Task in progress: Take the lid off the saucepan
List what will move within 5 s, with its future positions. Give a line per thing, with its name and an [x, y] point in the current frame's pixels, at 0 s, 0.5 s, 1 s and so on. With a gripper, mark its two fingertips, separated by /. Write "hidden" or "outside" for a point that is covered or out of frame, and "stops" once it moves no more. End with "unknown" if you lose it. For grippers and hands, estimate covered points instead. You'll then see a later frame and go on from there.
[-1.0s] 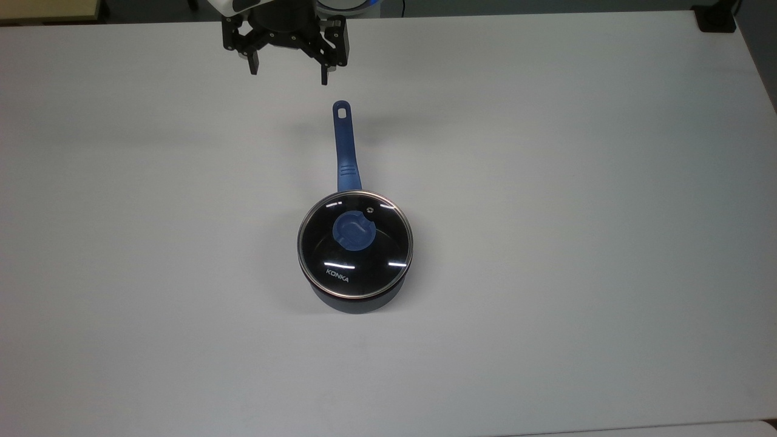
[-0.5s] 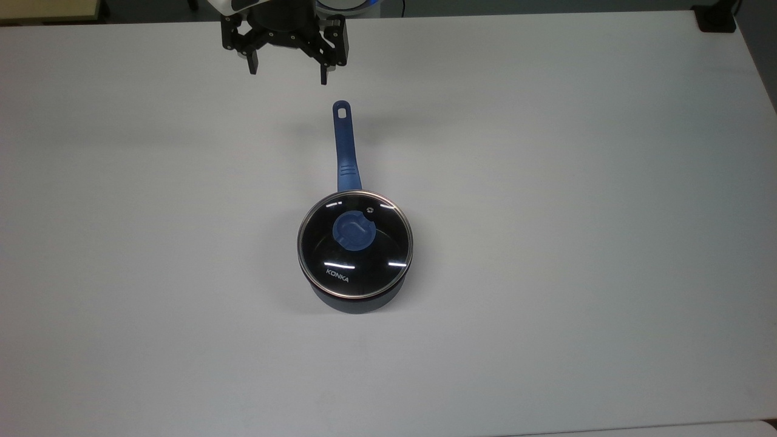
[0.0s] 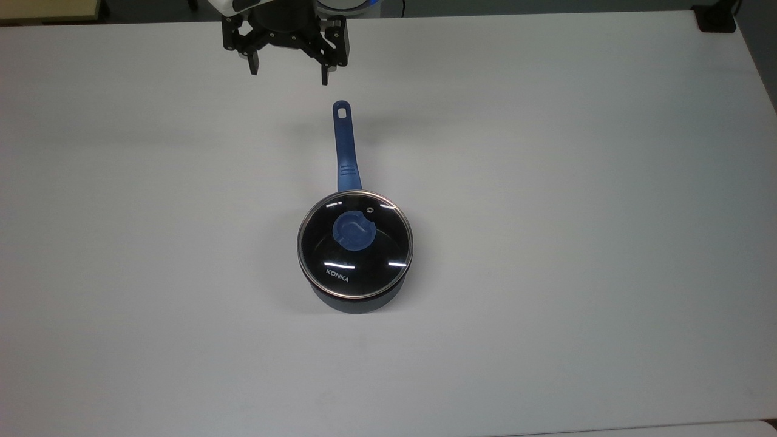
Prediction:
gripper: [258, 69]/[321, 78] [260, 72]/[324, 80] [266, 101]/[329, 106] [278, 155]/[341, 159] [309, 204]/[372, 202] [315, 229]/[370, 208] [331, 245]/[374, 219] [338, 248]/[377, 224] [345, 247]/[378, 227] [337, 245]/[383, 217] [336, 242]/[377, 217]

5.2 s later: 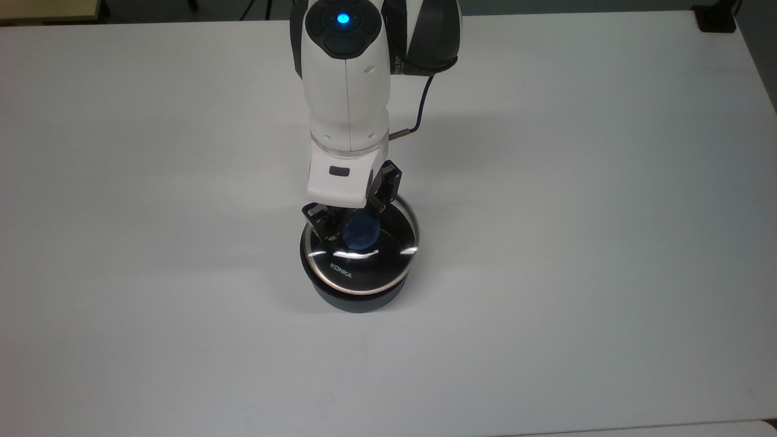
glass lid with blue knob: [362, 240] [365, 241] [330, 221] [279, 196] [231, 174] stops
gripper: [338, 241]/[373, 220] [339, 239]/[371, 221] [333, 224]/[370, 209] [232, 178]/[271, 170] [202, 167]/[237, 161] [208, 165]/[241, 158] [207, 166]/[246, 160] [187, 156]/[243, 152] [163, 117]/[227, 118] [217, 89]/[283, 98] [236, 82]/[303, 90]

